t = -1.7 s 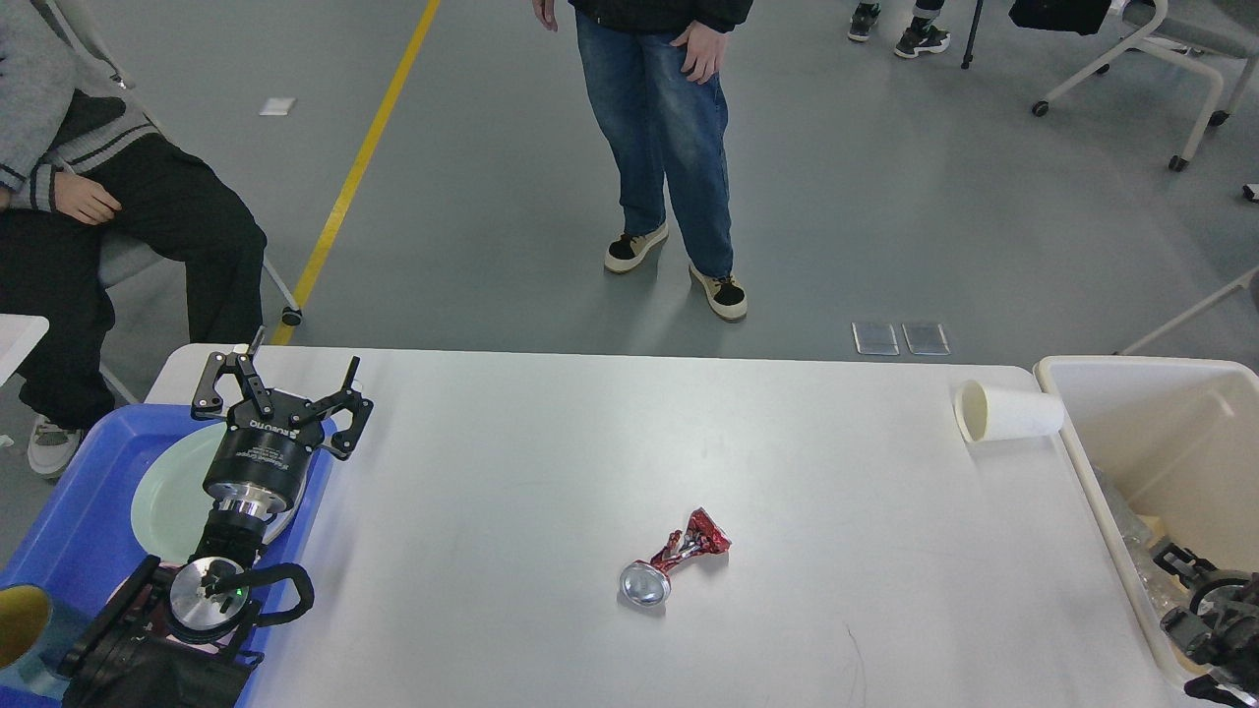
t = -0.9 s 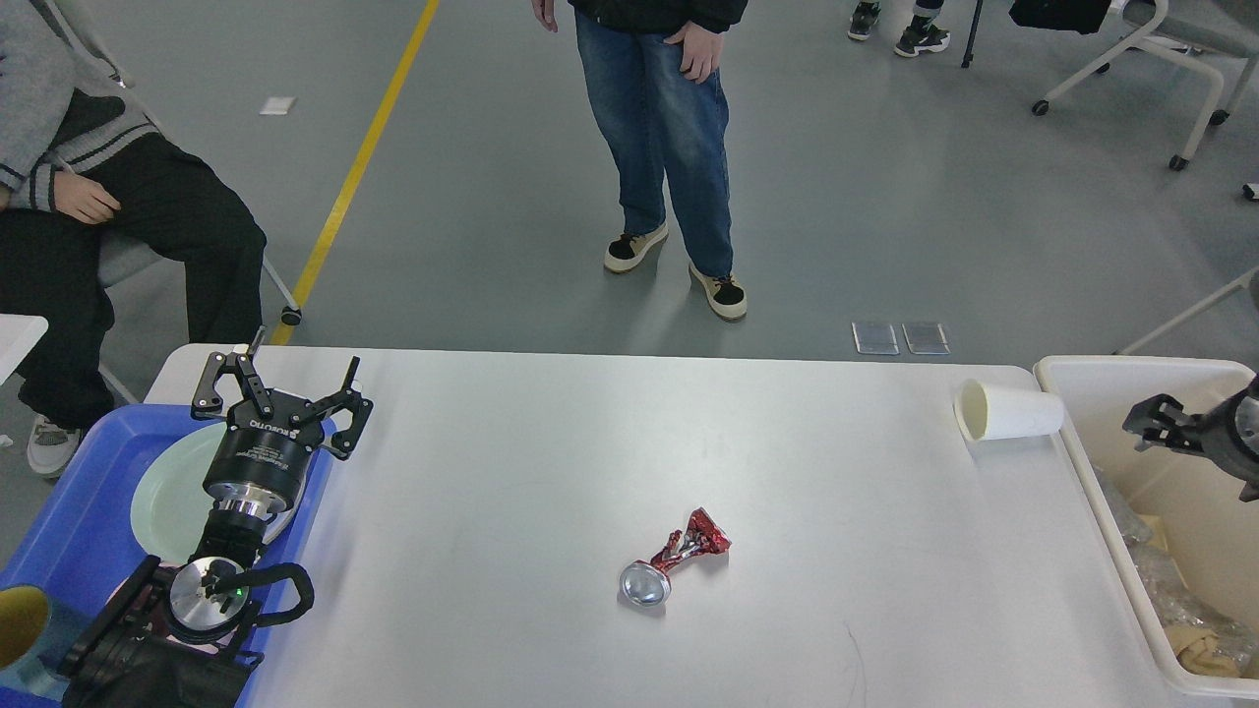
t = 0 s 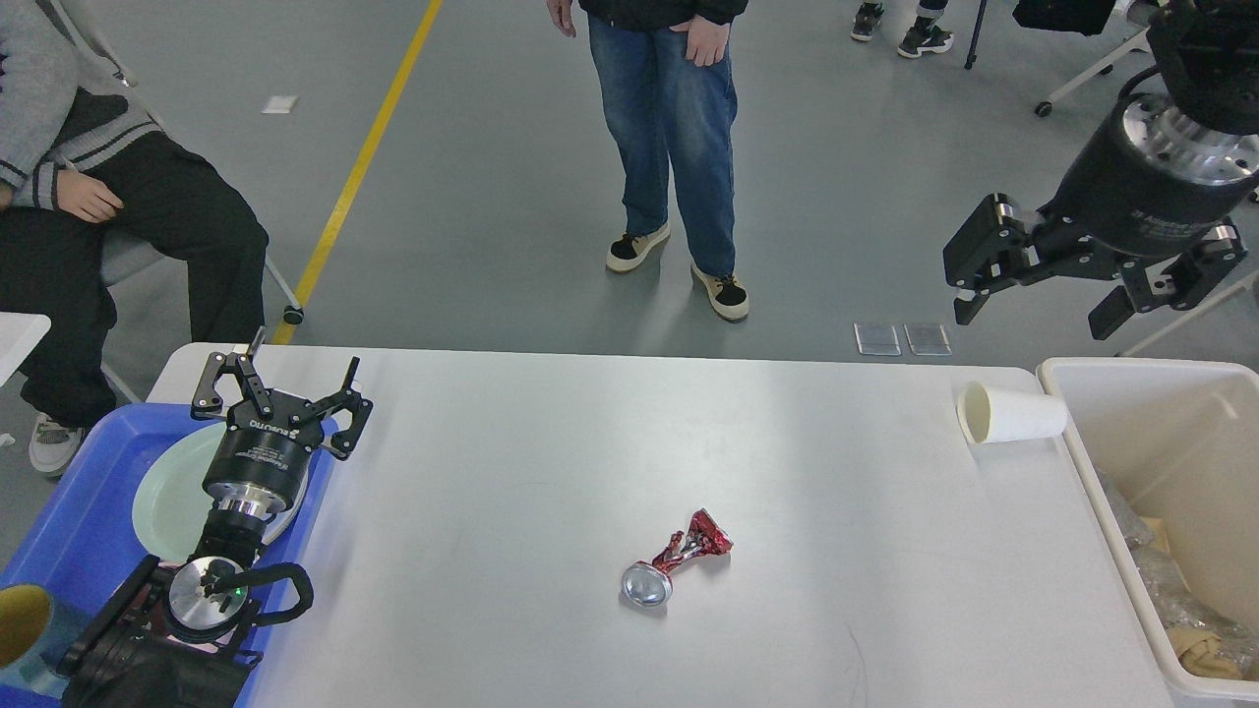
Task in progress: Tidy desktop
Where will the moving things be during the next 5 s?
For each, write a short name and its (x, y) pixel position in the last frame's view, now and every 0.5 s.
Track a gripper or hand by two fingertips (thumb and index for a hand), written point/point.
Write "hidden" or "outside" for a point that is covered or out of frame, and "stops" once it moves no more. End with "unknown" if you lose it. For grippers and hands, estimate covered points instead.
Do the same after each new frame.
crushed red can: (675, 559) (675, 559) (675, 559) (675, 559) (675, 559) (675, 559) (675, 559) (675, 559) (676, 552) (719, 532) (860, 518)
robot's right gripper: (956, 322)/(1080, 333) (919, 382)/(1047, 392) (850, 395)/(958, 430) (739, 492)/(802, 558) (659, 487)/(710, 555) (646, 501)/(688, 569) (666, 502)/(707, 567) (678, 506)/(714, 565) (685, 517)/(701, 545) (707, 523)/(707, 523) (846, 489)/(846, 489)

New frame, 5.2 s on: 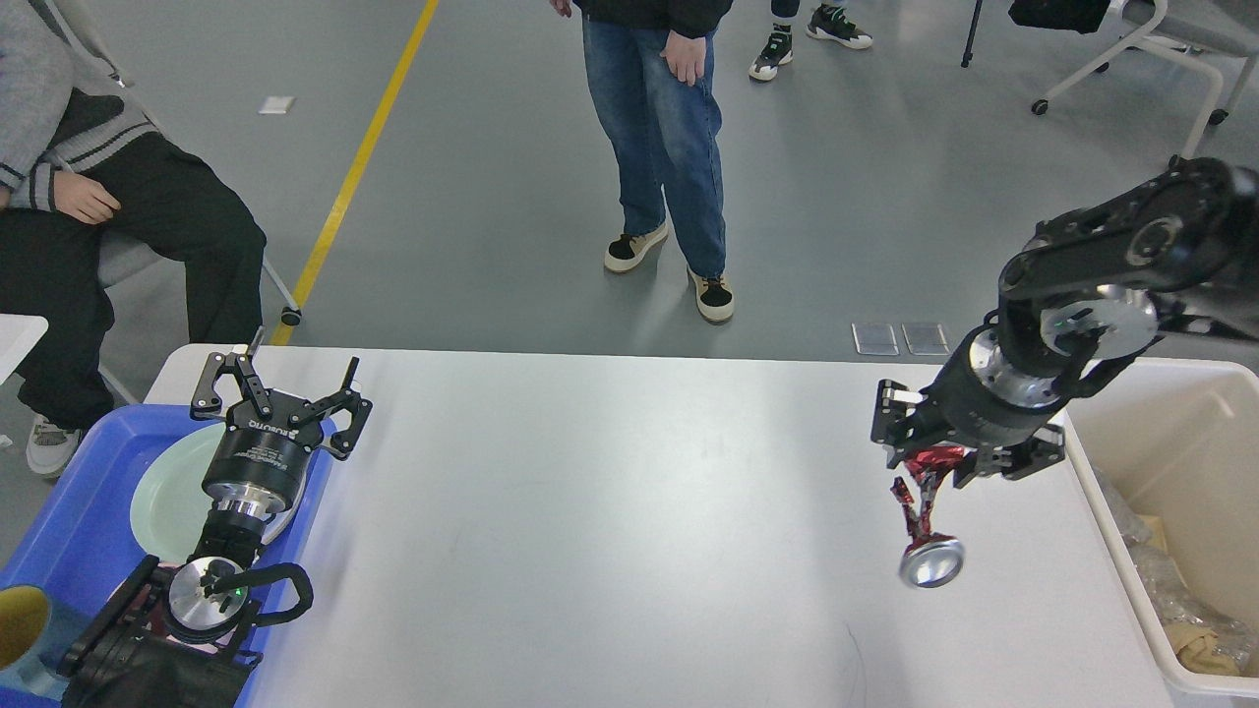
crushed red can: (931, 515) (1028, 469) (1074, 450) hidden hidden (1217, 598) (1190, 618) hidden hidden hidden hidden
robot's right gripper: (927, 472)/(927, 472) (987, 417)/(987, 417) (1108, 378)/(1108, 378) outside outside (1250, 563)/(1250, 563) (1200, 564)/outside (1224, 548)/outside (1176, 477)/(1256, 531) (1113, 400)/(1212, 440) (992, 361)/(1114, 388)

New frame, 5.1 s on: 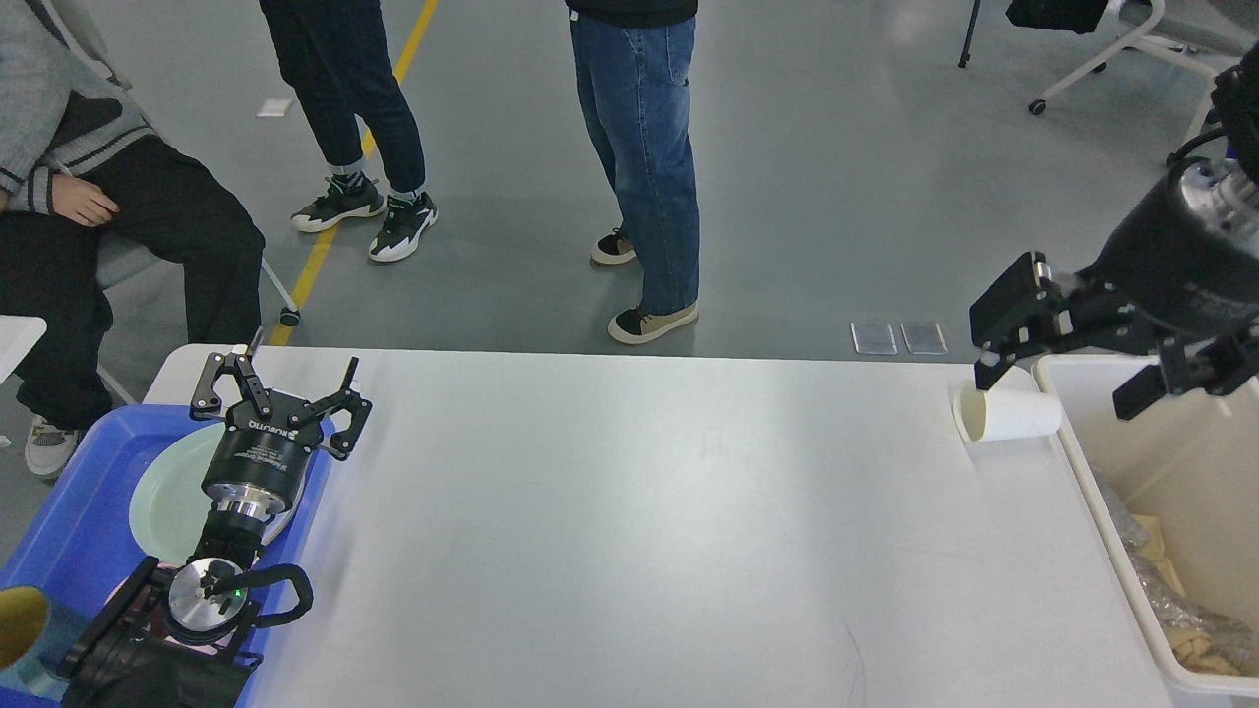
human hand: outside outside outside outside (533, 3)/(521, 7) (557, 6)/(545, 10) (574, 7)/(562, 12) (590, 8)/(578, 14) (600, 8)/(594, 14) outside (582, 34)/(573, 45)
robot's right gripper: (978, 387)/(1106, 409) (943, 417)/(1076, 427) (947, 419)/(1080, 431) (952, 422)/(1085, 433) (981, 425)/(1118, 436) (982, 436)/(1119, 447) (1004, 413)/(1144, 429) (1085, 341)/(1220, 377) (1088, 270)/(1191, 334) (1057, 274)/(1127, 348) (1053, 309)/(1102, 389)

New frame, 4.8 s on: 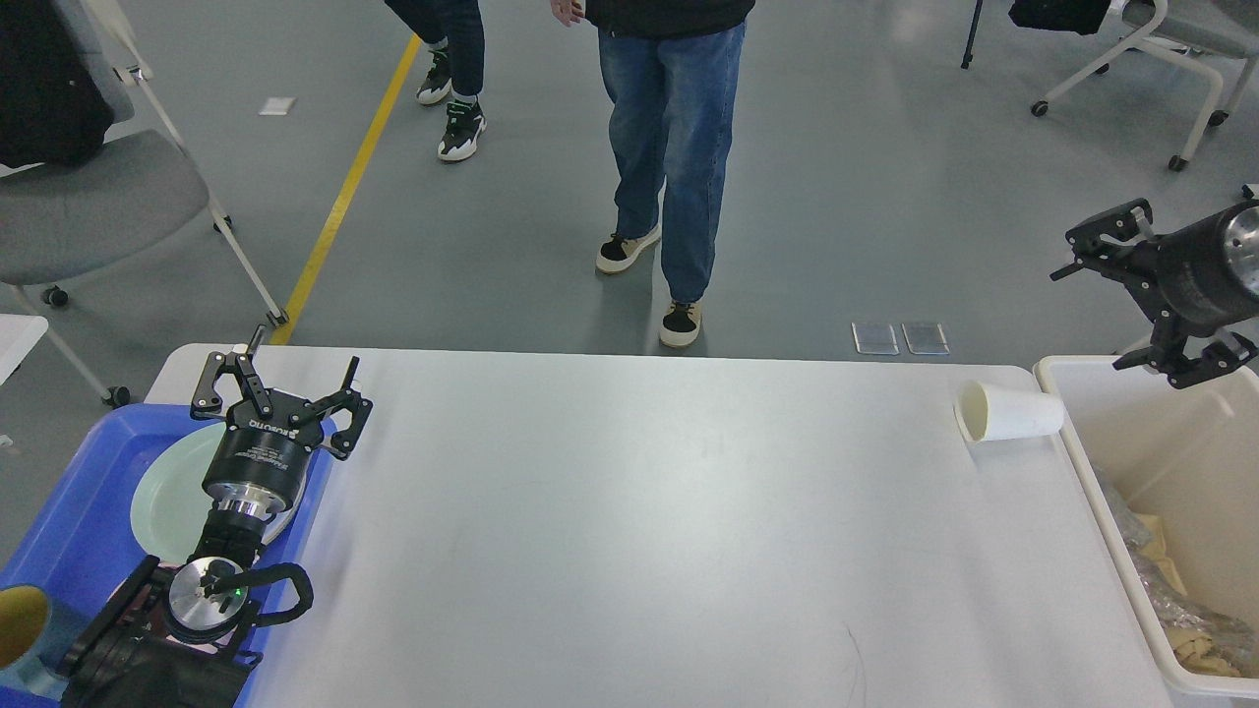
white paper cup: (1011, 411) (1011, 411) (1011, 411) (1019, 455) (1021, 486) (1014, 498) (1017, 489) (1003, 503) (1006, 502) (1033, 452) (1075, 385)
human hand: (580, 16)/(570, 26) (585, 61)/(576, 74) (841, 240)/(809, 269) (958, 354)/(934, 371) (794, 156)/(779, 170) outside (820, 18)/(812, 30) (808, 13)/(799, 21) (818, 7)/(809, 13) (834, 22)/(824, 29) (853, 44)/(843, 55)
robot's right gripper: (1052, 279)/(1111, 357) (1028, 334)/(1069, 412) (1020, 359)/(1041, 436) (1031, 384)/(1043, 459) (1031, 417)/(1047, 492) (1046, 426)/(1037, 500) (1034, 467)/(1021, 539) (1009, 476)/(995, 546) (1009, 513)/(1008, 518) (1016, 485)/(1016, 485) (1089, 404)/(1089, 404)

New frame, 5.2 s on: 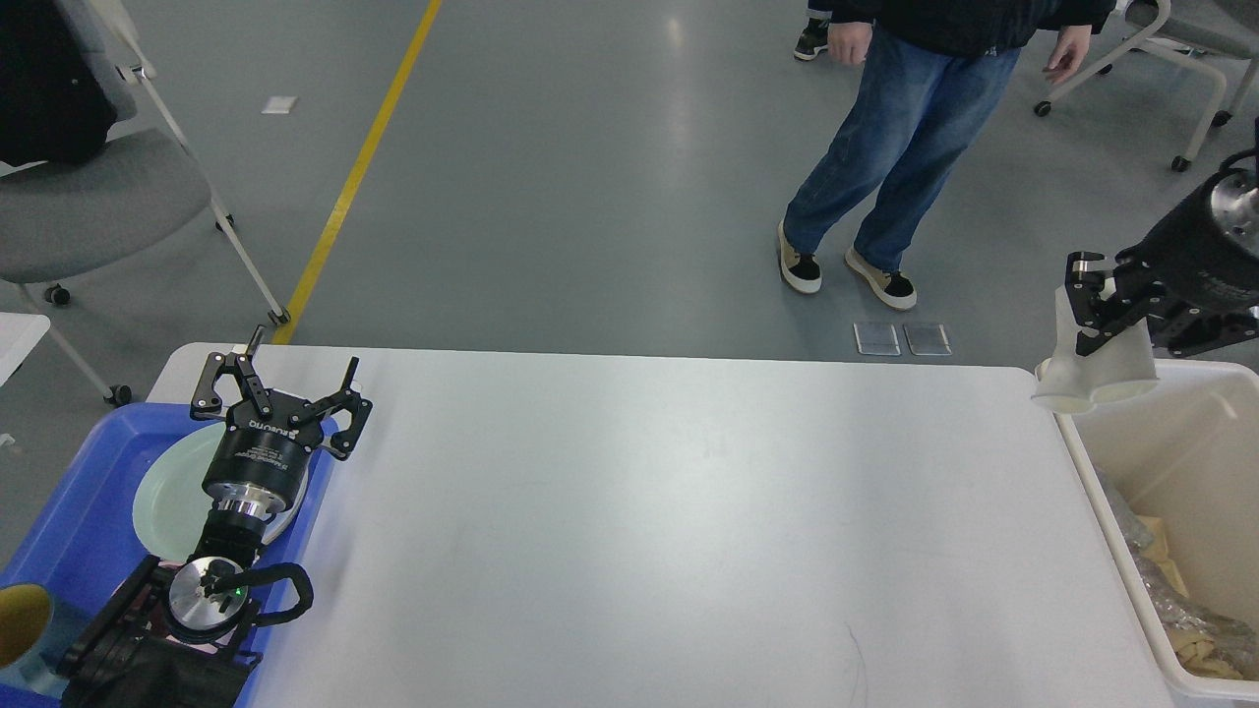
white paper cup: (1094, 354) (1132, 373) (1251, 385) hidden (1226, 550) (1201, 579) (1183, 616) (1186, 631) (1186, 631) (1186, 631) hidden
human hand: (862, 55)/(852, 67) (965, 116)/(949, 128) (985, 106)/(967, 118) (943, 73)/(928, 85) (889, 59)/(878, 71) (840, 87)/(832, 100) (814, 100)/(805, 114) (817, 59)/(809, 69) (852, 12)/(844, 18) outside outside
robot's right gripper: (1083, 354)/(1083, 354) (1080, 367)/(1080, 367) outside outside (1232, 563)/(1232, 563) (1191, 536)/outside (1203, 514)/outside (1240, 368)/outside (1157, 221)/(1085, 286) (1070, 281)/(989, 324) unknown

